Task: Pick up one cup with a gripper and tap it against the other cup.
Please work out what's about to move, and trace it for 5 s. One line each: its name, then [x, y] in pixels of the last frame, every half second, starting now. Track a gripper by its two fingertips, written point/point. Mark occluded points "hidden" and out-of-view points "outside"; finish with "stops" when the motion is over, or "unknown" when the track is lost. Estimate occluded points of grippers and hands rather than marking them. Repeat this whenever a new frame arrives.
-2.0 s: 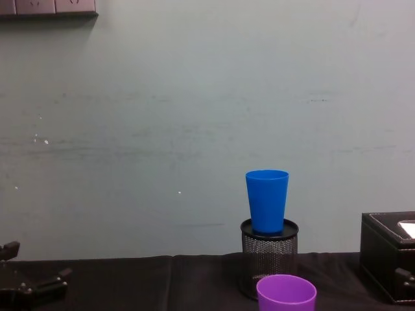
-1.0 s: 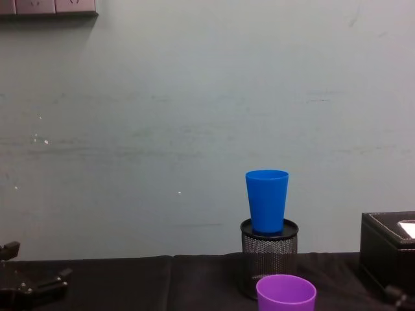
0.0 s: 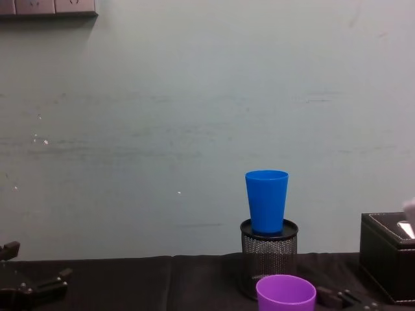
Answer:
purple cup: [287, 310] [287, 310] [287, 310] [301, 274] [312, 244] [313, 240] stops
right gripper: [278, 310]/[321, 294] [248, 308]/[298, 288] [253, 301]/[297, 285] [268, 258]/[309, 247] [277, 224]/[319, 216] [278, 220]/[320, 212] stops

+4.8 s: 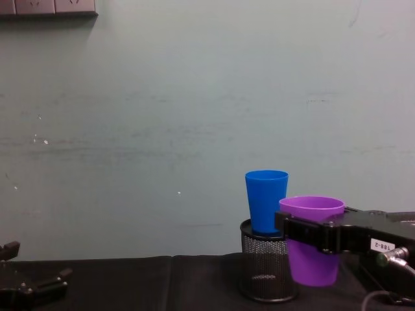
purple cup: [313, 240] [313, 240] [313, 240] [313, 240] [313, 240] [313, 240] [313, 240] [313, 240] [310, 239] [299, 229] [288, 219]
right gripper: [278, 220]/[320, 212] [278, 220]/[320, 212] [278, 220]/[320, 212] [278, 220]/[320, 212] [278, 220]/[320, 212] [278, 220]/[320, 212] [278, 220]/[320, 212] [278, 220]/[320, 212] [277, 218]/[318, 211] [268, 211]/[306, 204] [260, 202]/[295, 196]

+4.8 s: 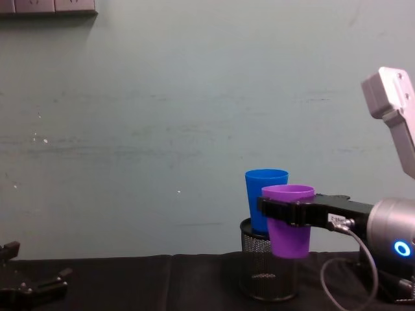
purple cup: [289, 221] [286, 216] [285, 213] stops

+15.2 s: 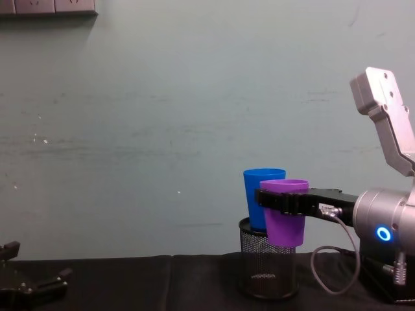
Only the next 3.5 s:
purple cup: [285, 213] [285, 213] [288, 254] [292, 289] [296, 300] [300, 310] stops
right gripper: [257, 196]/[291, 191] [257, 196]/[291, 191] [259, 236]/[297, 228] [261, 270]/[303, 259] [261, 278]/[305, 265] [262, 286]/[308, 271] [302, 218]/[359, 213] [350, 242]/[407, 231]

